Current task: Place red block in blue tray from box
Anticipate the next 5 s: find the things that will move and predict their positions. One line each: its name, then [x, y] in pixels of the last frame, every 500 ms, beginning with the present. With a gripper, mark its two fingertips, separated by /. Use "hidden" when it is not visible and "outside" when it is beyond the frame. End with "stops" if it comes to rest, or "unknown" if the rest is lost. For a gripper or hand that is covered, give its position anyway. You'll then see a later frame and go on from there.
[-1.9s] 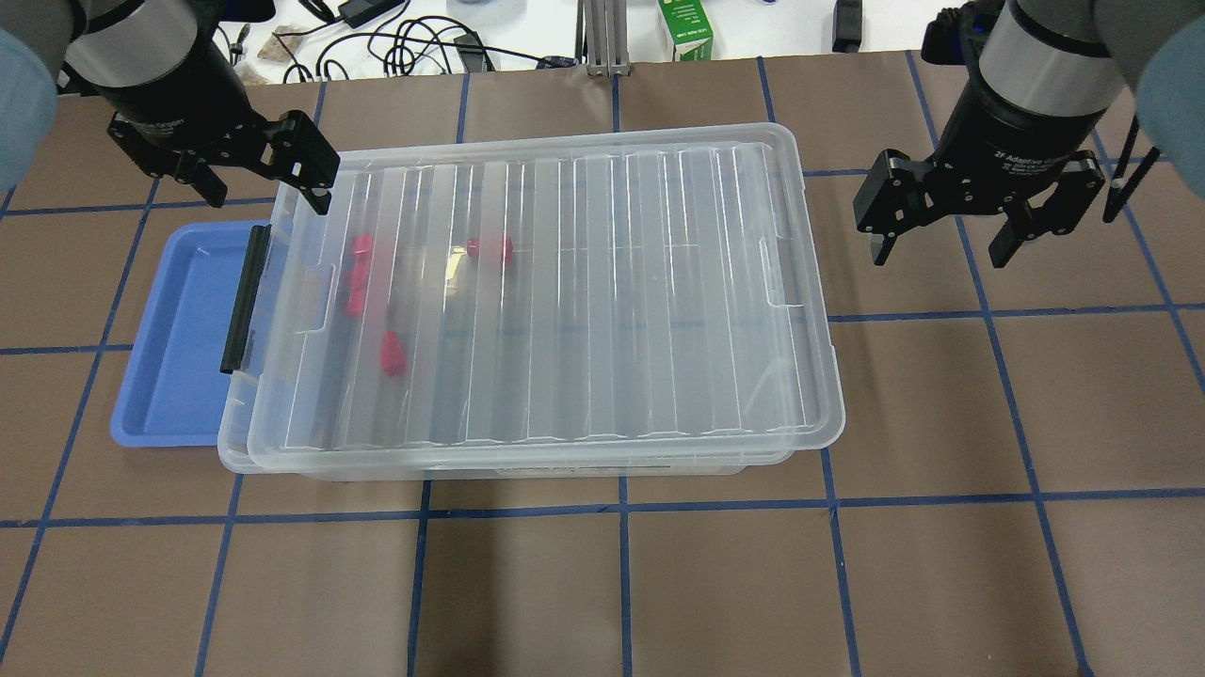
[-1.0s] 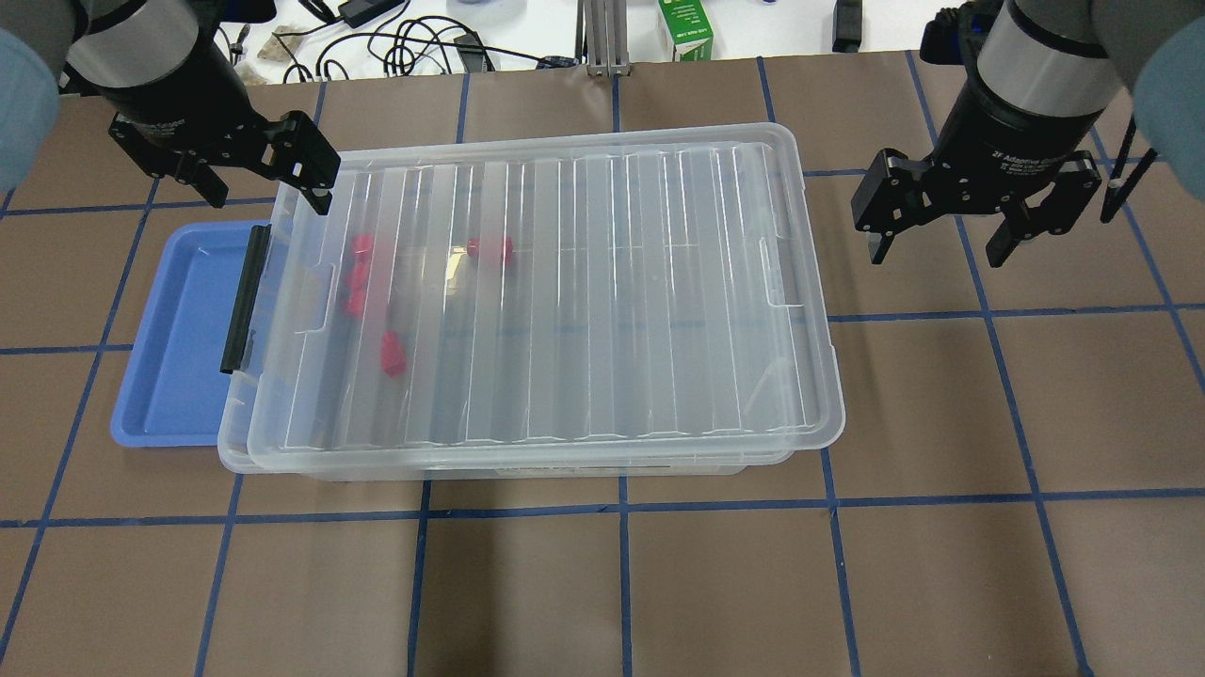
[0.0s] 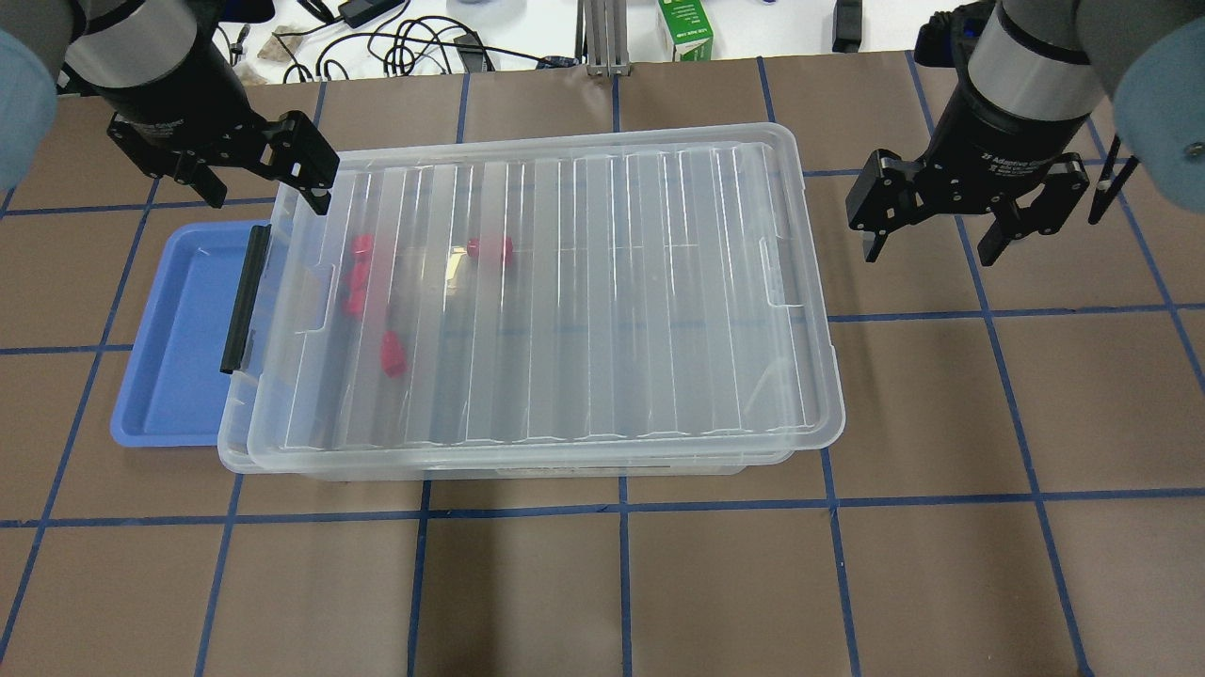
clear plastic box lid: [544, 293] [544, 293] [544, 293] [544, 293] [544, 293] [544, 293] [544, 293] [558, 292] [580, 291] [622, 289] [660, 287]
robot's right gripper: [871, 253]/[977, 257] [848, 229]/[944, 232] [822, 238]/[909, 239] [807, 243]/[891, 244] [795, 246]/[877, 247] [793, 251]/[874, 252] [793, 255]/[872, 256] [802, 256]/[881, 255] [828, 256]/[907, 250] [869, 252]/[948, 247] [902, 248]/[983, 240]

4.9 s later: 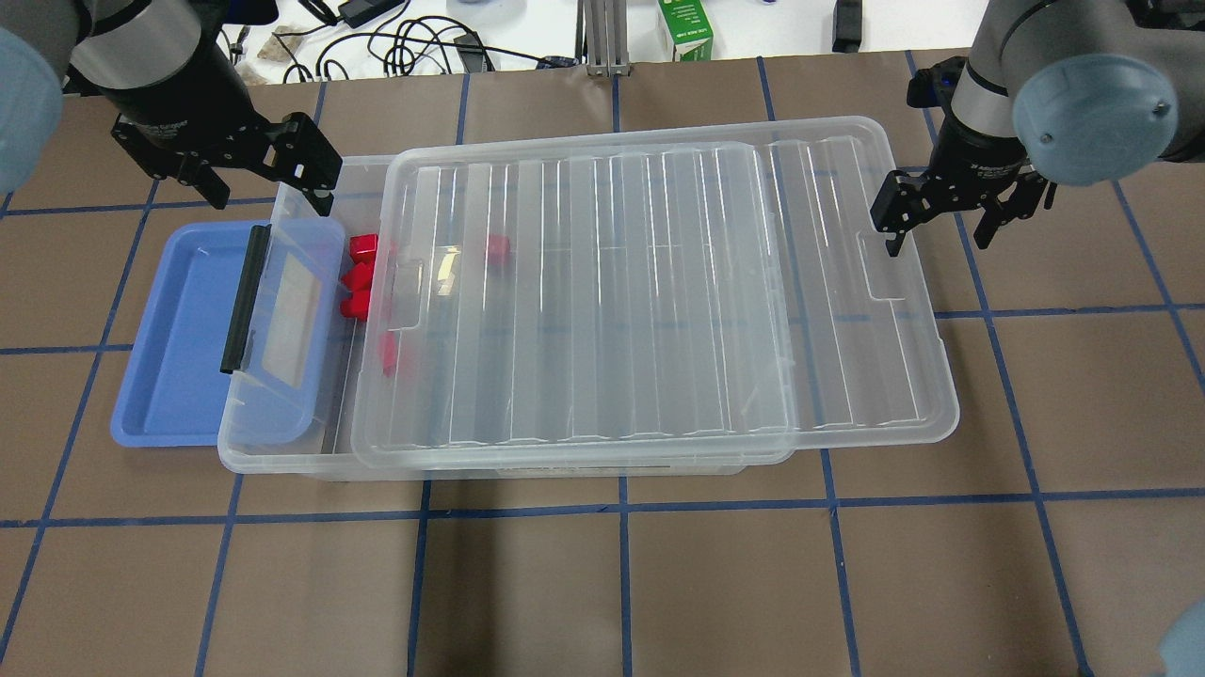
clear plastic box lid: [650, 288] [684, 286] [718, 284] [730, 283] [742, 282] stops
robot's left gripper: [228, 201]/[324, 207] [229, 202]/[325, 208] [236, 209]/[331, 215] [251, 230]/[343, 238] [269, 253]/[356, 259] [303, 289]/[384, 288] [342, 319]/[417, 309] [345, 350]/[418, 334] [337, 368]/[407, 344] [341, 372]/[408, 346] [346, 378]/[412, 353]
robot's right gripper: [894, 249]/[975, 242] [928, 246]/[1010, 239] [958, 243]/[1039, 236] [970, 244]/[1053, 234] [983, 246]/[1066, 236] [987, 233]/[1071, 224] [994, 213]/[1083, 203] [983, 206]/[1080, 192] [978, 211]/[1081, 196] [945, 223]/[1050, 211] [911, 229]/[1015, 216]

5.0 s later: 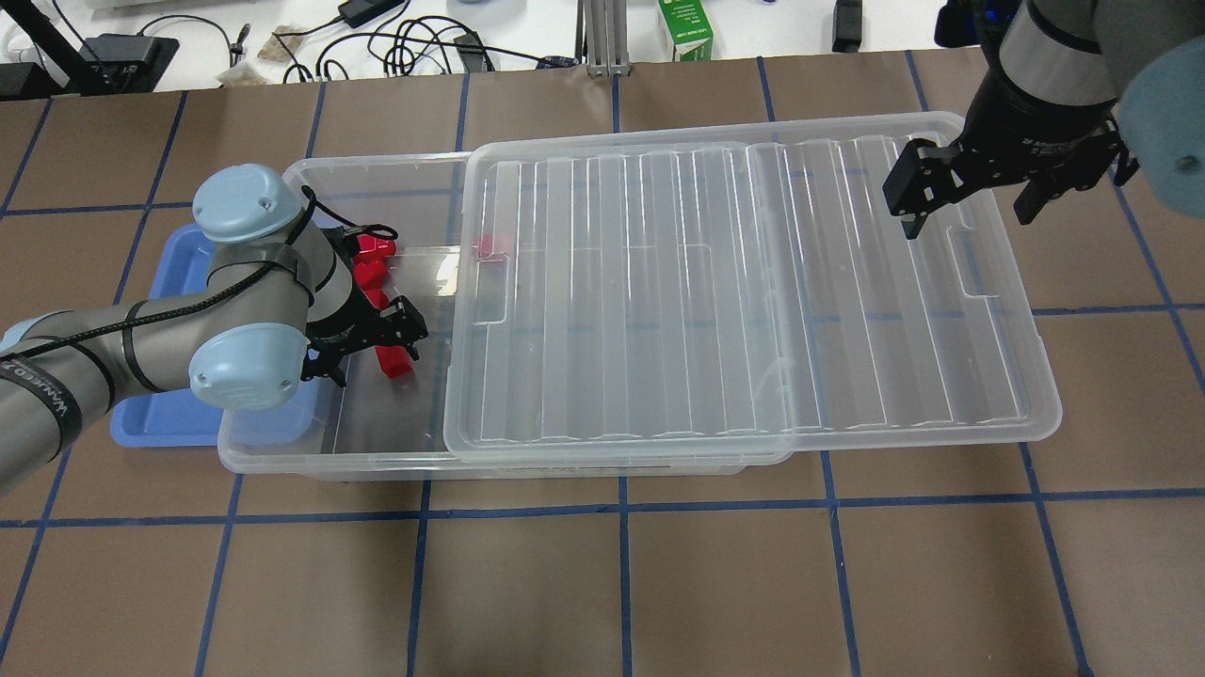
red block: [394, 354] [394, 354] [394, 354] [392, 352] [386, 338] [361, 312] [312, 278] [217, 260] [161, 289] [192, 317] [222, 344]
robot's left gripper: [346, 378]/[412, 353] [353, 380]/[418, 355] [362, 379]/[422, 356] [384, 376]/[418, 362] [384, 357]/[406, 348] [368, 338]/[392, 328] [310, 292]/[338, 283] [184, 276]/[215, 271] [144, 310]/[170, 310] [202, 344]/[223, 345] [206, 352]/[233, 353]
robot's right gripper: [911, 229]/[1015, 216] [912, 230]/[1014, 216] [954, 230]/[1057, 211] [972, 229]/[1075, 211] [973, 230]/[1076, 211] [973, 226]/[1077, 208] [974, 224]/[1078, 205] [982, 225]/[1086, 206] [1015, 215]/[1114, 198] [1026, 208]/[1117, 191] [1047, 213]/[1133, 196]

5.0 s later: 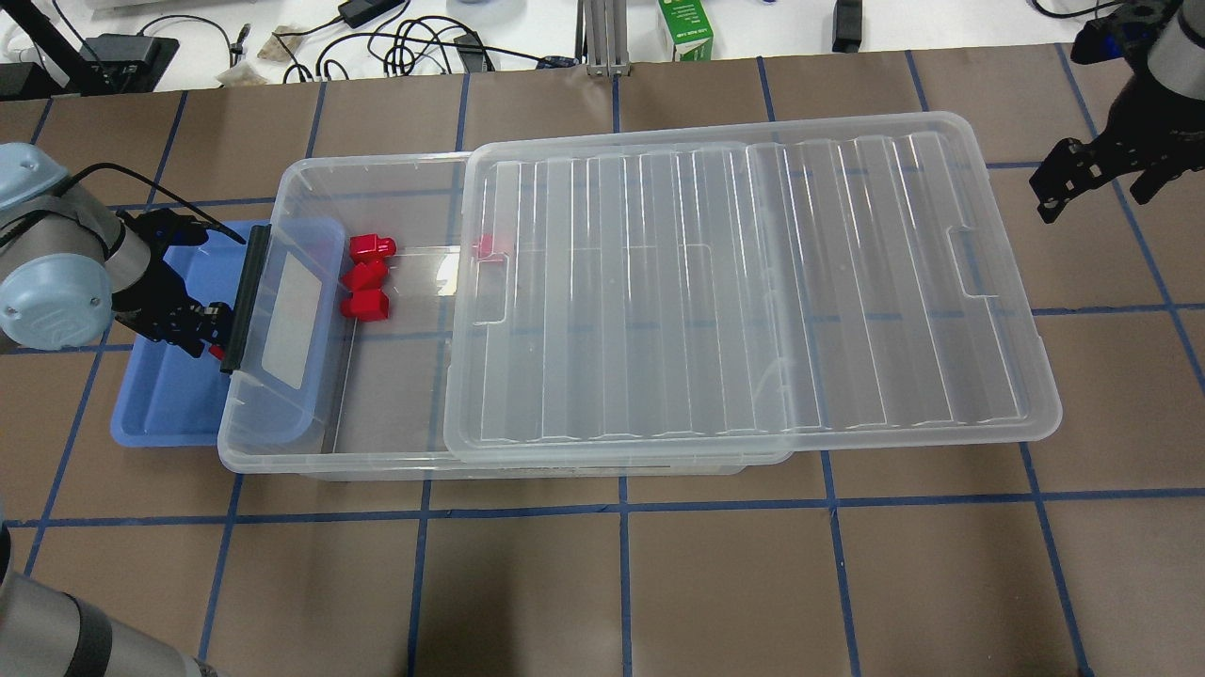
clear plastic box lid: [744, 282] [744, 282] [744, 282] [743, 282] [735, 282] [714, 283] [675, 285] [622, 289] [577, 292] [546, 295] [535, 295]
robot's left gripper: [207, 352]/[233, 353] [168, 329]/[231, 330] [139, 270]/[214, 268] [201, 214]/[292, 208] [230, 193]/[331, 191] [247, 197]/[345, 191] [246, 214]/[340, 204] [252, 224]/[344, 214] stops
robot's right gripper: [1046, 213]/[1133, 196] [1034, 225]/[1118, 212] [1020, 235]/[1101, 226] [1008, 247]/[1088, 240] [1002, 246]/[1083, 241] [980, 241]/[1061, 242] [940, 238]/[1021, 241] [891, 236]/[972, 243] [848, 238]/[929, 248] [817, 241]/[897, 255] [810, 234]/[889, 248]

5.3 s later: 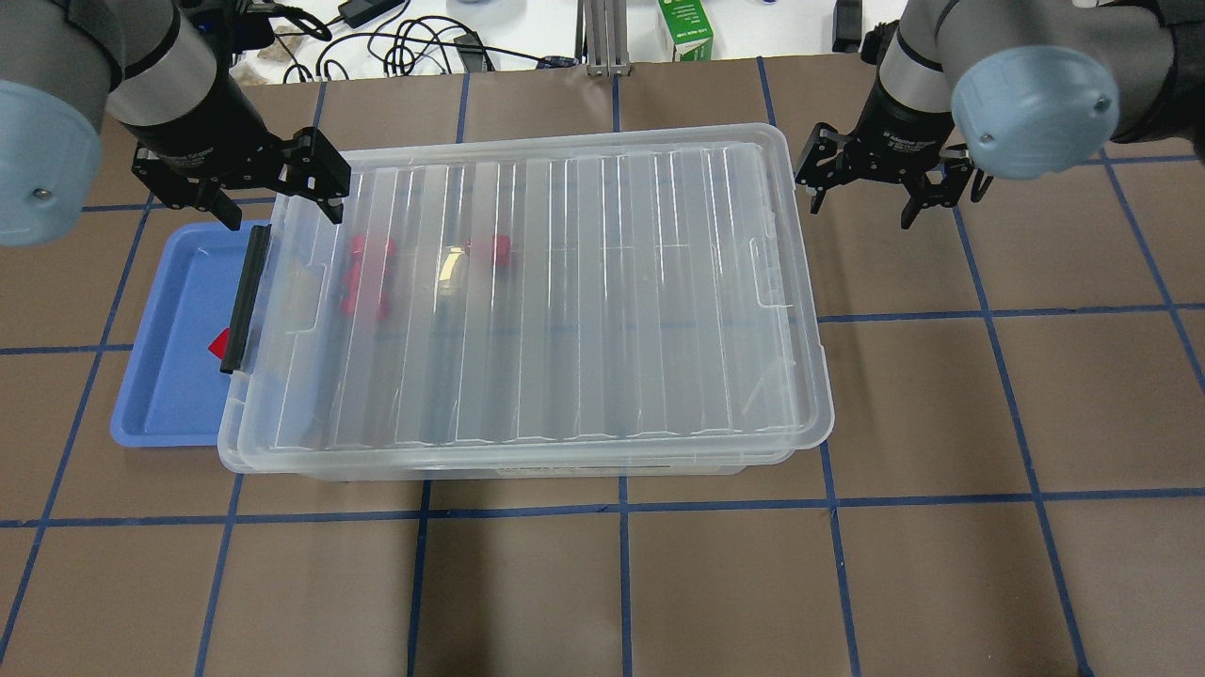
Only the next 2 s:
robot's right gripper: [818, 208]/[900, 223] [846, 201]/[941, 216] [868, 229]/[976, 247] [855, 271]/[964, 286] [854, 291]/[962, 305]

